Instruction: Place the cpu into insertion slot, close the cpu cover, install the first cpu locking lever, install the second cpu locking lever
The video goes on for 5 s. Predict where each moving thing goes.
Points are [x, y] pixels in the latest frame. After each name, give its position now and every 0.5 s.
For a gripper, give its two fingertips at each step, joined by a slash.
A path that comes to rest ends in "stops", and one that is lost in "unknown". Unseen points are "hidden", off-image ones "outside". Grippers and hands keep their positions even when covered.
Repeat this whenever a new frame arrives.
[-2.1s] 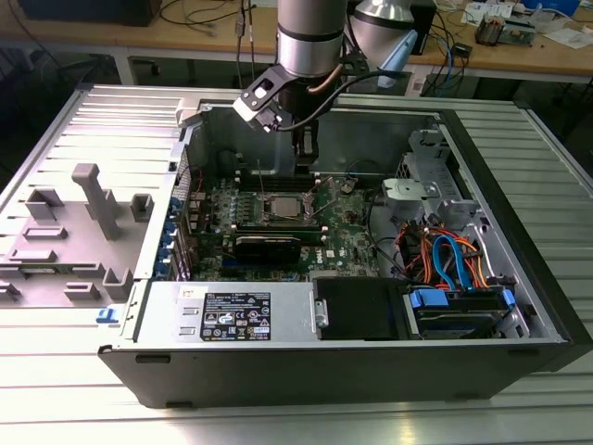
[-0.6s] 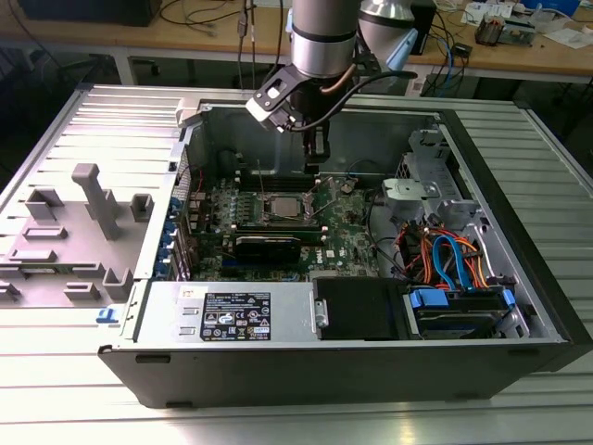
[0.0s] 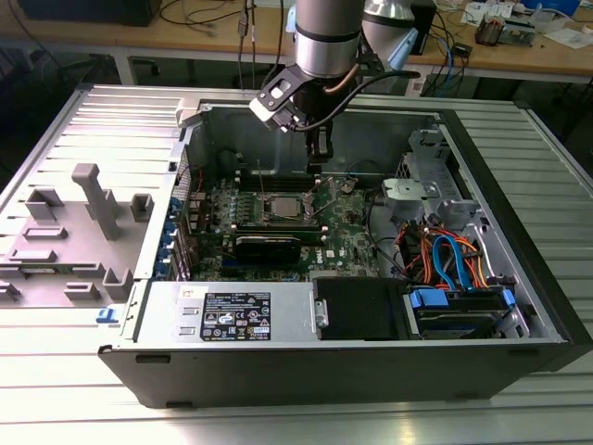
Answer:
gripper: [313, 172]/[313, 171] [316, 171]/[316, 171] [319, 171]/[319, 171] [323, 171]/[323, 171] [325, 172]/[325, 171] [328, 172]/[328, 171] [329, 172]/[329, 171] [333, 172]/[333, 171] [338, 172]/[338, 171] [342, 172]/[342, 171] [345, 172]/[345, 172]

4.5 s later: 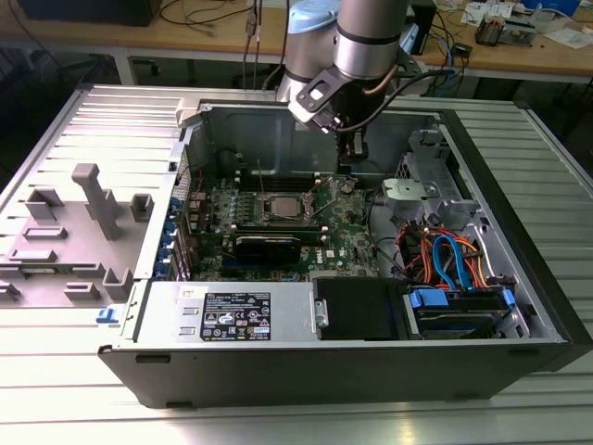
gripper: [342, 172]/[342, 171] [345, 172]/[345, 172] [346, 172]/[346, 172] [347, 172]/[347, 172] [349, 172]/[349, 172] [349, 172]/[349, 172] [349, 172]/[349, 172] [349, 175]/[349, 175] [349, 179]/[349, 179] [348, 183]/[347, 182] [347, 187]/[347, 187]

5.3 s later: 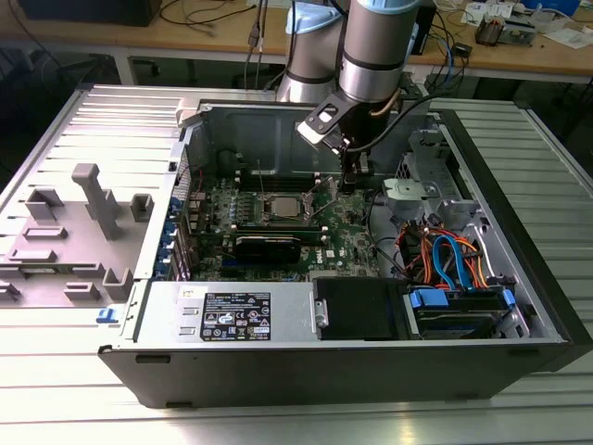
gripper: [346, 189]/[346, 189] [346, 189]/[346, 189] [346, 190]/[346, 189] [342, 190]/[342, 190] [338, 190]/[338, 190] [338, 190]/[338, 190] [338, 190]/[338, 190] [337, 190]/[337, 189] [336, 189]/[336, 188] [333, 189]/[333, 188] [328, 189]/[328, 188]

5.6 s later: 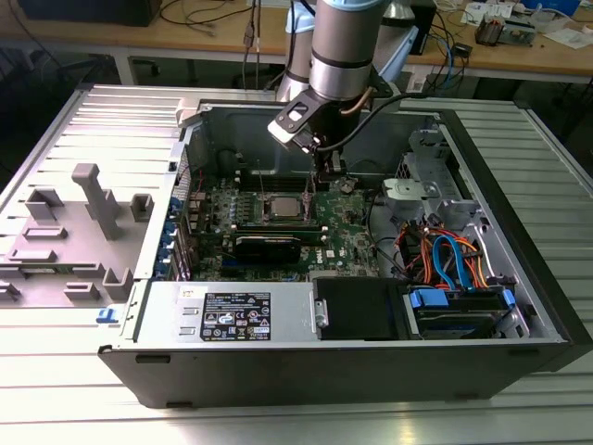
metal CPU socket cover: [309, 194] [296, 200] [286, 205] stops
gripper: [321, 189]/[321, 188] [313, 188]/[313, 188] [309, 189]/[309, 188] [303, 190]/[303, 189] [300, 190]/[300, 190] [300, 190]/[300, 190] [300, 190]/[300, 190] [297, 190]/[297, 190] [292, 190]/[292, 190] [288, 190]/[288, 190] [282, 191]/[282, 191]

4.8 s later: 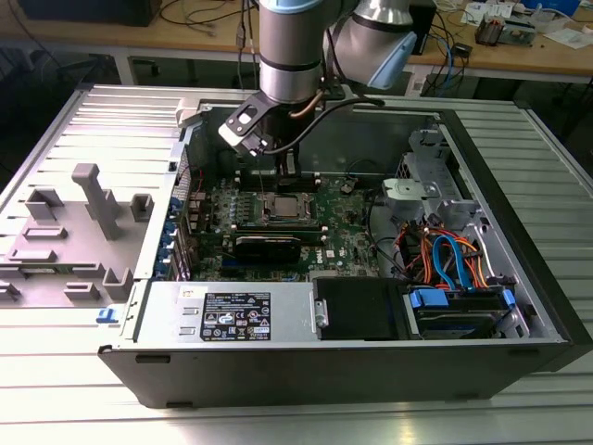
gripper: [285, 191]/[285, 190] [281, 192]/[281, 192] [276, 194]/[276, 194] [274, 198]/[274, 198] [273, 203]/[273, 203] [273, 205]/[273, 205] [273, 202]/[273, 202] [276, 202]/[276, 202] [286, 202]/[286, 202] stops

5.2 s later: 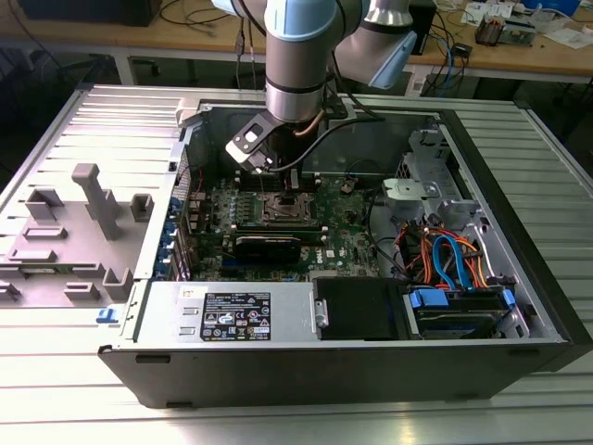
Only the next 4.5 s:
gripper: [287, 202]/[287, 202] [287, 202]/[287, 202] [287, 200]/[287, 200] [288, 191]/[288, 191] [289, 182]/[289, 182] stops

